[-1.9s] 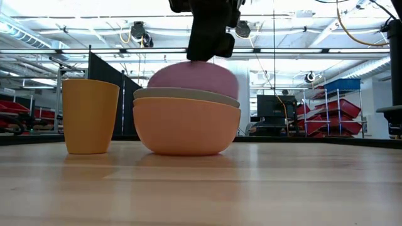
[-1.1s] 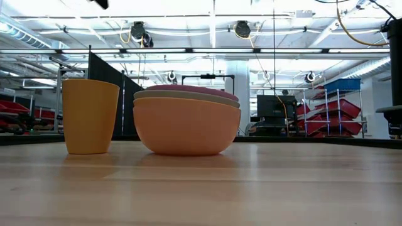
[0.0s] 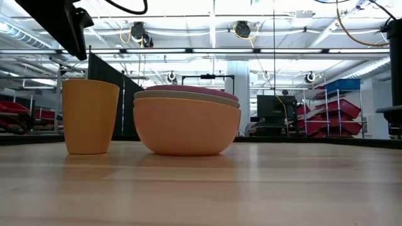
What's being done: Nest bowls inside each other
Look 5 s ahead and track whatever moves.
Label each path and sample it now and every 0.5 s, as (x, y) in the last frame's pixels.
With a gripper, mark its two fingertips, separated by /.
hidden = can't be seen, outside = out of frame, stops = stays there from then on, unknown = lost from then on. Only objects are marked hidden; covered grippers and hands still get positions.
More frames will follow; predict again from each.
translucent pink bowl: hidden hidden hidden hidden hidden hidden hidden (309, 18) (229, 35) (208, 60) hidden
robot's left gripper: (85, 61)/(78, 57) (83, 61)/(77, 57) (83, 61)/(76, 57) (88, 63)/(82, 60) (90, 66)/(84, 63) (74, 71)/(61, 67) (79, 86)/(66, 83) (85, 85)/(72, 83) (83, 54)/(71, 49) (7, 19)/outside outside
robot's right gripper: outside outside outside outside outside outside outside (296, 28)/(296, 28) (223, 41)/(223, 41) (204, 65)/(204, 65) (192, 76)/(192, 76)

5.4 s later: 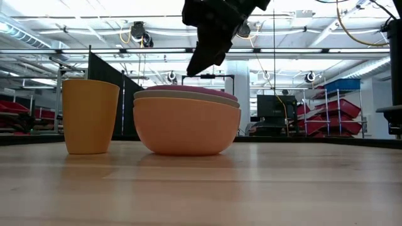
red-orange cup: hidden hidden hidden hidden hidden hidden hidden (77, 14) (86, 23) (86, 49) (94, 70)
robot's left gripper: outside outside outside outside outside outside outside outside (103, 14)/(103, 14) (109, 37)/(109, 37) (118, 53)/(118, 53)
robot's right gripper: (187, 71)/(187, 74) (186, 67)/(186, 71) (185, 66)/(185, 70) (184, 63)/(184, 67) (188, 18)/(185, 27) outside (248, 37)/(240, 45) (264, 74)/(253, 78) (287, 66)/(272, 72) (292, 57)/(276, 64) (293, 58)/(277, 65)

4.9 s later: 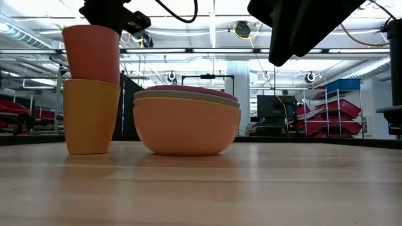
red-orange cup: (92, 65) (103, 89) (107, 99) stops
yellow cup: (90, 116) (102, 117) (107, 117) stops
robot's left gripper: (115, 52)/(115, 52) (123, 53)/(121, 52) (110, 53)/(107, 52) outside outside outside outside outside (94, 26)/(93, 26) (94, 33)/(94, 33) (97, 54)/(97, 54)
robot's right gripper: (293, 57)/(277, 65) (297, 63)/(281, 69) (304, 67)/(288, 73) (309, 13)/(301, 19) outside outside outside (330, 3)/(330, 3) (311, 24)/(311, 24) (303, 49)/(303, 49) (303, 58)/(303, 58)

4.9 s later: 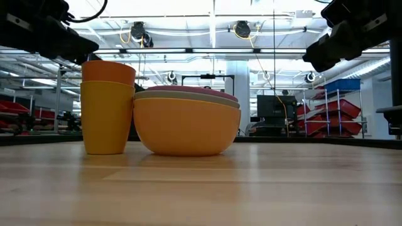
robot's left gripper: (97, 47)/(97, 47) (97, 60)/(97, 60) (101, 73)/(100, 73) (101, 75)/(101, 75) (104, 79)/(104, 79) (106, 68)/(106, 68) (104, 60)/(104, 60) (101, 58)/(101, 58) (94, 54)/(94, 54) stops
robot's right gripper: (303, 58)/(303, 58) (300, 62)/(300, 62) (298, 66)/(297, 66) (306, 81)/(306, 81) (316, 73)/(316, 73) (318, 69)/(318, 69) (318, 63)/(318, 63) stops

